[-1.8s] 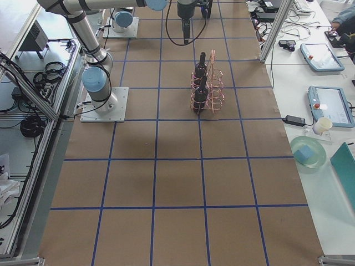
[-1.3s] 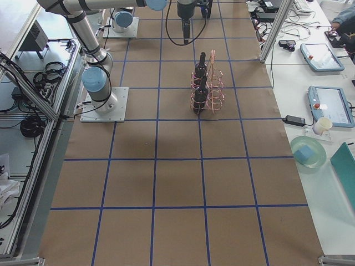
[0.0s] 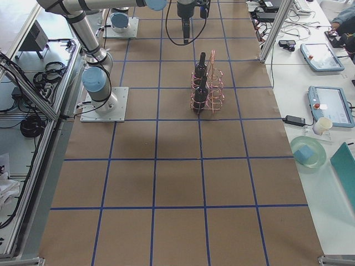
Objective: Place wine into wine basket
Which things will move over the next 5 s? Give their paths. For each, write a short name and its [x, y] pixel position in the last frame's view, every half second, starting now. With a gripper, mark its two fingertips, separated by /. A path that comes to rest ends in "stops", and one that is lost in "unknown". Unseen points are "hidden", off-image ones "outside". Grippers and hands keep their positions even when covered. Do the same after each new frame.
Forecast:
dark wine bottle: [204, 6] [195, 18] [189, 26] [185, 33] [181, 39] [179, 41] stops
robot's left gripper: outside outside/[195, 2] [187, 15]/[186, 18] [182, 24]/[180, 26] [180, 25]/[179, 28] [179, 27]/[177, 30] [179, 28]/[177, 31] [179, 27]/[176, 31] [183, 14]/[180, 21] outside outside
robot's right gripper: [185, 33]/[186, 44] [185, 32]/[185, 44] [187, 29]/[187, 41] [184, 29]/[185, 40] [184, 28]/[185, 39] [185, 29]/[186, 40] [185, 29]/[186, 40] [185, 29]/[186, 41] [185, 28]/[186, 40] [183, 22]/[184, 33] [182, 13]/[180, 22]

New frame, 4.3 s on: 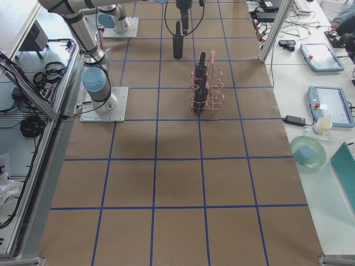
robot's left gripper: outside/[187, 3] outside outside outside outside outside outside stops
robot's right gripper: [184, 24]/[185, 36] [182, 15]/[181, 25] [180, 16]/[179, 24] [179, 22]/[178, 30] [179, 23]/[178, 31] [179, 23]/[178, 30] [179, 24]/[178, 30] [178, 26]/[177, 31] [178, 26]/[178, 29] [178, 22]/[177, 25] [176, 26]/[176, 30]

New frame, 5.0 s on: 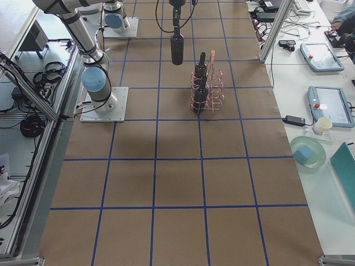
dark wine bottle: [177, 46] [185, 53] [193, 60] [199, 65] [201, 69] [201, 71] [201, 73] [200, 75] [200, 77] [200, 81] [200, 82]
robot's right gripper: [176, 27]/[176, 31] [183, 36]/[182, 40] [193, 42]/[192, 47] [201, 47]/[201, 51] [202, 49]/[201, 54] [202, 52]/[201, 56] [202, 53]/[202, 58] [201, 55]/[201, 60] [200, 61]/[200, 65] [201, 66]/[201, 71] [201, 67]/[201, 71]

